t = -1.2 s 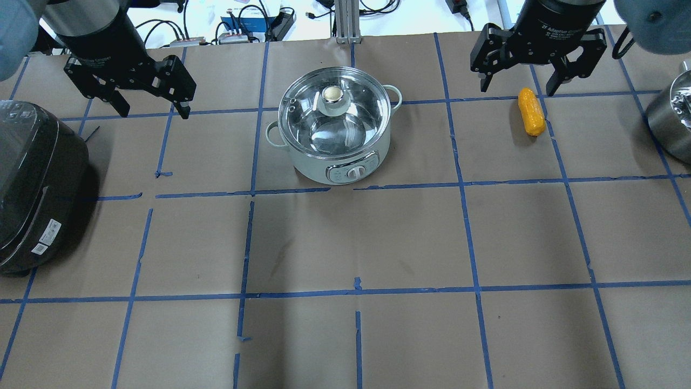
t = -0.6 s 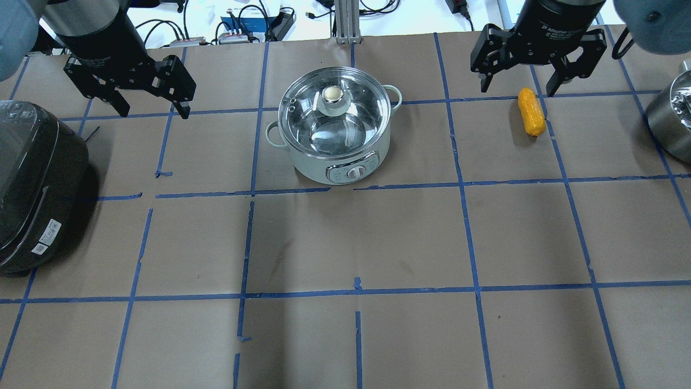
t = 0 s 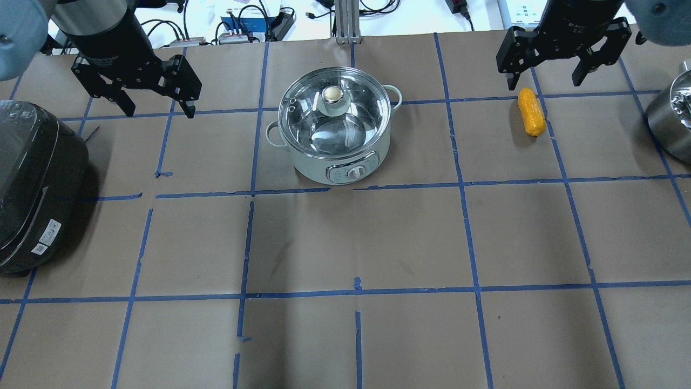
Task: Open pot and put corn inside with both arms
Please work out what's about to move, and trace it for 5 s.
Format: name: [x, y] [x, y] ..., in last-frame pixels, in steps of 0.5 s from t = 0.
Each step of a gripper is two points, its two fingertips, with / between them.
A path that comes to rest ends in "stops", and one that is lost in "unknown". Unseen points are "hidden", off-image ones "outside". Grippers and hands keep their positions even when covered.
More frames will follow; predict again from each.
glass pot lid: [335, 111] [335, 111] [335, 111] [335, 111] [335, 111] [335, 111] [333, 111] [311, 100] [246, 84] [182, 97] [198, 124]
yellow corn cob: [530, 111] [530, 111] [530, 111] [530, 111] [532, 107] [541, 85] [528, 75] [485, 76] [419, 82] [331, 104] [332, 120]
robot's left gripper: [136, 113]/[191, 114] [207, 94]/[258, 96] [279, 73]/[325, 77] [296, 76]/[338, 79] [307, 83]/[348, 83] [310, 88]/[350, 86] [318, 100]/[341, 99] [309, 87]/[332, 85] [202, 60]/[226, 57] [163, 84]/[184, 82] [187, 124]/[206, 122]
robot's right gripper: [512, 85]/[571, 81] [541, 77]/[587, 69] [525, 93]/[560, 88] [514, 110]/[545, 107] [520, 110]/[535, 108] [535, 83]/[552, 81] [501, 71]/[521, 70] [477, 73]/[497, 72] [395, 73]/[413, 73] [323, 102]/[339, 102] [326, 127]/[343, 126]

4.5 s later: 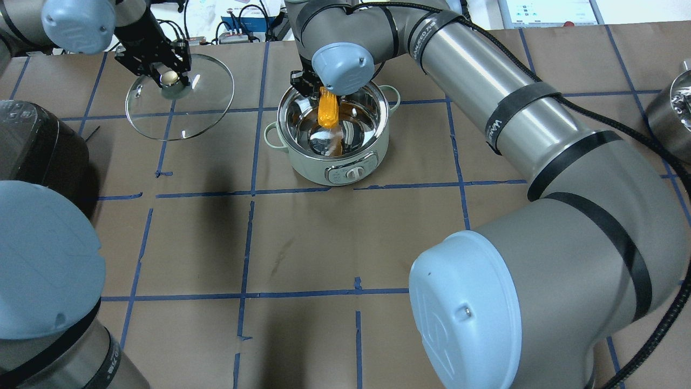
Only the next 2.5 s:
glass pot lid: [179, 97] [198, 126] [213, 147] stops
yellow corn cob: [327, 105] [332, 120] [336, 132] stops
robot's left gripper: [164, 86]/[186, 84] [188, 125]/[207, 123] [191, 132]/[217, 129] [165, 116]/[204, 113] [145, 105]/[195, 105] [164, 109]/[215, 111]
robot's right gripper: [323, 104]/[339, 103] [326, 127]/[343, 126] [323, 102]/[363, 101] [415, 68]/[468, 70] [461, 104]/[518, 109] [464, 108]/[525, 113]

